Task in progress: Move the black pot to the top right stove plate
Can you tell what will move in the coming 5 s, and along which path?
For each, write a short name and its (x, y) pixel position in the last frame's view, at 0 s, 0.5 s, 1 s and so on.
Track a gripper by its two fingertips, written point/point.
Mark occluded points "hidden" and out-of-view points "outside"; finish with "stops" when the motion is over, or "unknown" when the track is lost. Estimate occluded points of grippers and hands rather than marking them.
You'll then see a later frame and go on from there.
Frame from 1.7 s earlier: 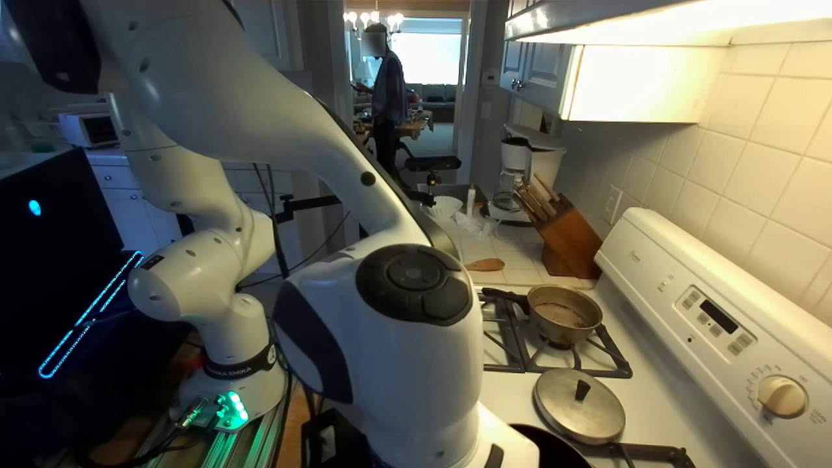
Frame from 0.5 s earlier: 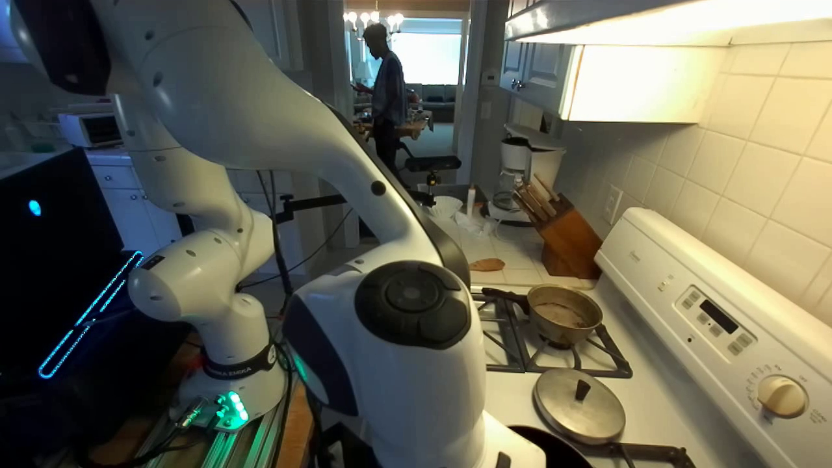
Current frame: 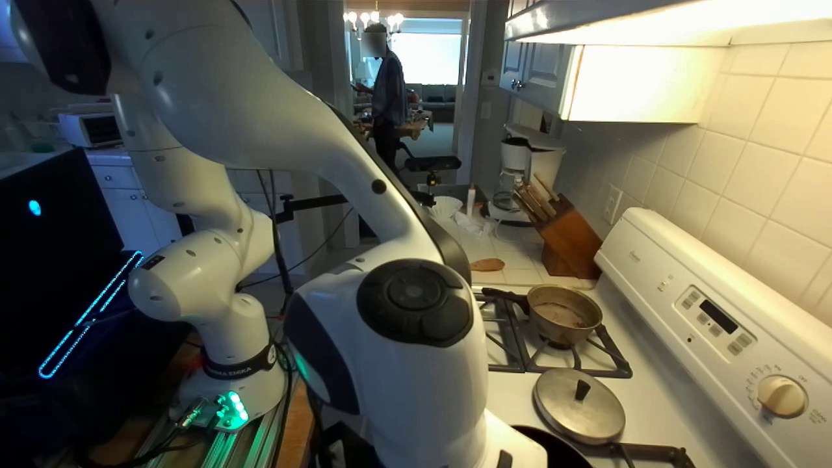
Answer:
black pot: (525, 458) (541, 455) (554, 455) (557, 453) (553, 450) (553, 450) (566, 448) (586, 447) (606, 445) (640, 452) (669, 458)
gripper: outside outside outside outside outside outside outside outside outside/(506, 455) outside/(550, 452) outside

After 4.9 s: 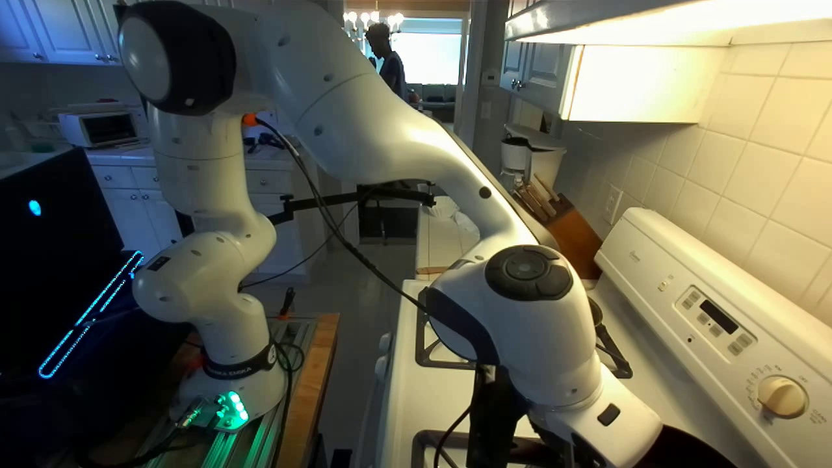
gripper: outside outside outside outside outside/(580, 467) (576, 465)/(580, 446) (577, 456)/(585, 440) (575, 448)/(585, 433) (574, 435)/(583, 422) (577, 433)/(586, 419) (585, 435)/(604, 402)

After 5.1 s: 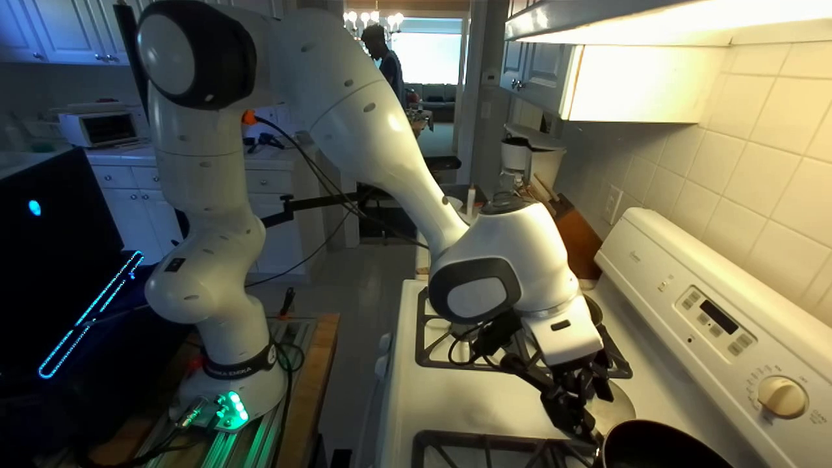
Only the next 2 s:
gripper: (586, 437)/(605, 401) (580, 442)/(597, 390) (548, 398)/(556, 340) (504, 391)/(516, 329) (495, 378)/(505, 321)

